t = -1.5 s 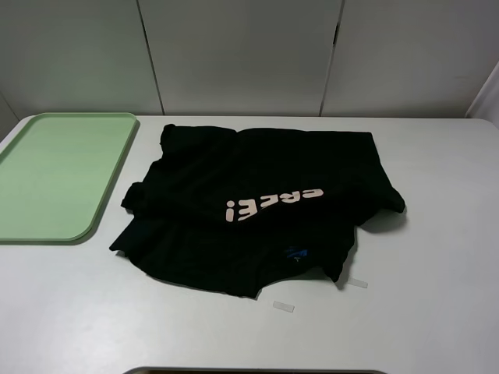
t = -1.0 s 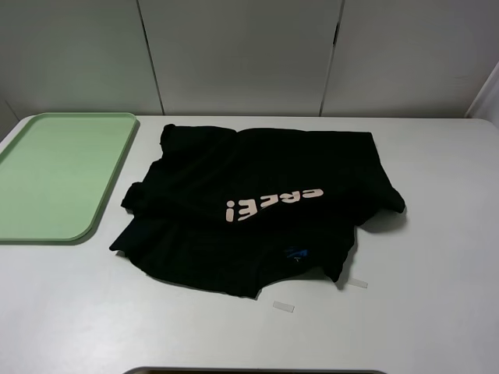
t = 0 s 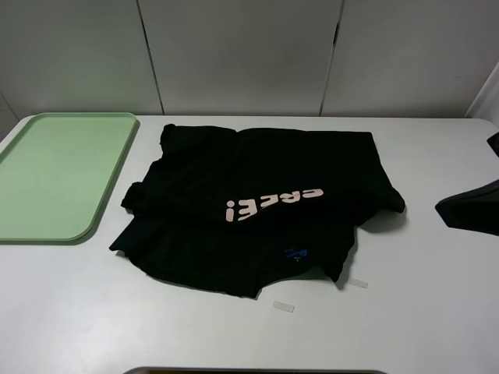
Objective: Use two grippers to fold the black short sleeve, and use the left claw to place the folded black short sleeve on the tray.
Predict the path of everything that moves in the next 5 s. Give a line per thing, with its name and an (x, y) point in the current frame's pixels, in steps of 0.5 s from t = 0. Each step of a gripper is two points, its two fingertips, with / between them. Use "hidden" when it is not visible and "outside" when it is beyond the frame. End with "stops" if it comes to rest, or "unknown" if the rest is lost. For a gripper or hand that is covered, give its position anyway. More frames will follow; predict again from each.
left gripper: outside outside (43, 215)/(87, 210) (55, 212)/(96, 206) (76, 205)/(113, 198) (97, 198)/(130, 190) (98, 200)/(132, 192) (97, 204)/(131, 196) (101, 215)/(135, 210) (128, 221)/(158, 215) (143, 221)/(169, 216)
right gripper: (440, 213)/(489, 143) (418, 214)/(459, 175) (396, 215)/(429, 206) (377, 215)/(406, 222) (364, 219)/(390, 228) (350, 224)/(374, 234) (353, 226)/(370, 234) (359, 229)/(368, 233) stops

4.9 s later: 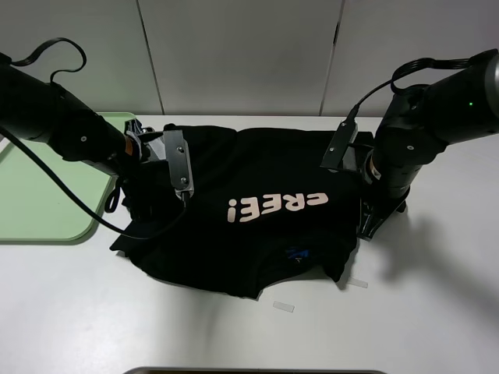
black short-sleeve shirt: (256, 203) (255, 203) (254, 203) (253, 202) (259, 191) (282, 173) (295, 137) (283, 120) (279, 133) (267, 141) (243, 143)
left gripper: (143, 220)/(171, 214) (143, 225)/(165, 220) (144, 230)/(159, 226) (144, 233)/(152, 230) (134, 202)/(143, 198) (129, 182)/(138, 178) (87, 133)/(98, 129) (39, 78)/(51, 74) outside (98, 98)/(108, 94) (98, 101)/(106, 98)
right gripper: (359, 231)/(366, 235) (358, 231)/(365, 235) (356, 231)/(363, 235) (355, 230)/(361, 234) (364, 188)/(370, 193) (413, 138)/(418, 143) (465, 105)/(470, 111) outside outside (427, 27)/(433, 33) (366, 59)/(372, 64)

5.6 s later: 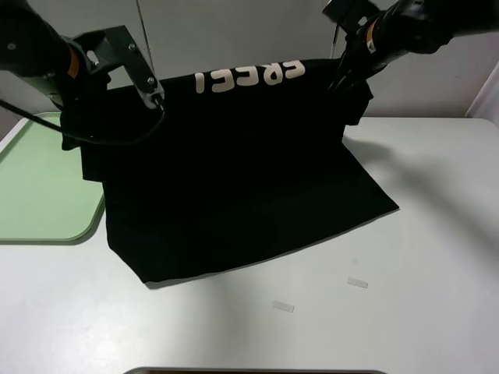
black short-sleeve shirt: (222, 166) (233, 191) (242, 206) (251, 211) (259, 219) (260, 220) (260, 222) (259, 226) stops
left gripper: (87, 138)/(96, 135) (89, 207)/(99, 205) (88, 257)/(97, 255) (90, 284)/(99, 281) (99, 295)/(108, 292) (107, 289)/(118, 284) (89, 309)/(107, 302) (67, 318)/(114, 295) (111, 215)/(149, 202) (85, 128)/(137, 119) outside
right gripper: (328, 90)/(334, 93) (336, 135)/(342, 138) (353, 189)/(358, 191) (365, 212)/(372, 214) (375, 213)/(381, 214) (377, 212)/(384, 214) (377, 212)/(386, 214) (376, 195)/(400, 202) (371, 121)/(393, 135) (375, 84)/(395, 100) (383, 68)/(404, 78)

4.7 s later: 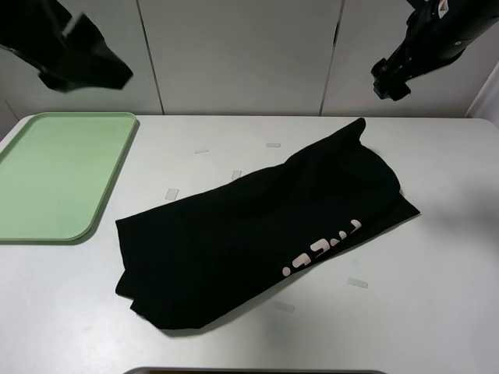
right gripper: (377, 83)/(396, 98) (388, 56)/(411, 62) (410, 5)/(438, 9) outside outside (410, 17)/(448, 12) (396, 29)/(457, 19) (368, 83)/(434, 70) (349, 122)/(399, 115) (350, 136)/(388, 137) (367, 151)/(397, 150)

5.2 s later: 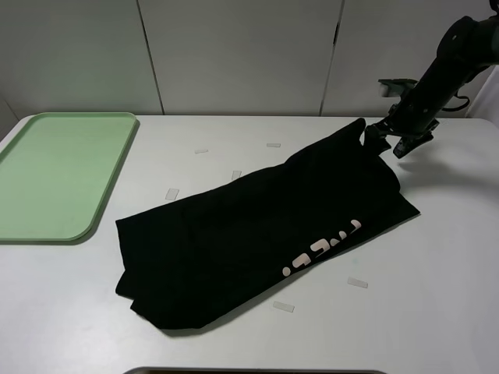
black short-sleeve shirt: (260, 228) (260, 228) (260, 228) (268, 223) (274, 221) (277, 223) (280, 227) stops
right gripper: (370, 156)/(398, 156) (374, 161)/(396, 163) (383, 166)/(387, 168) (399, 158)/(403, 159) (412, 155)/(417, 156) (420, 171)/(425, 171) (427, 184)/(432, 185) (422, 177)/(445, 178) (405, 169)/(452, 172) (392, 163)/(422, 168) (395, 168)/(416, 175)

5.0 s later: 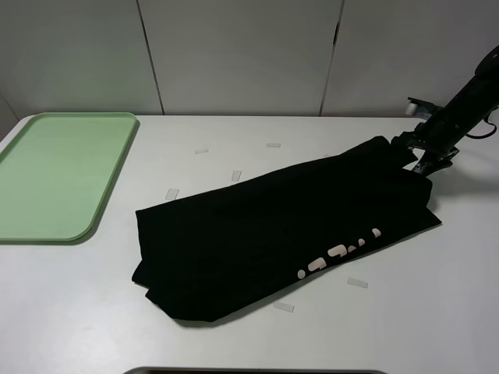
black short-sleeve shirt: (282, 227) (283, 226) (301, 221) (346, 209) (372, 197) (359, 199) (341, 210) (330, 215) stops
right gripper: (395, 168)/(416, 175) (399, 170)/(407, 173) (415, 168)/(421, 171) (447, 155)/(453, 156) (459, 138)/(465, 138) (424, 141)/(430, 141) (379, 158)/(385, 158) (343, 163)/(362, 162) (302, 161)/(351, 156) (318, 136)/(363, 122) (379, 125)/(430, 105)

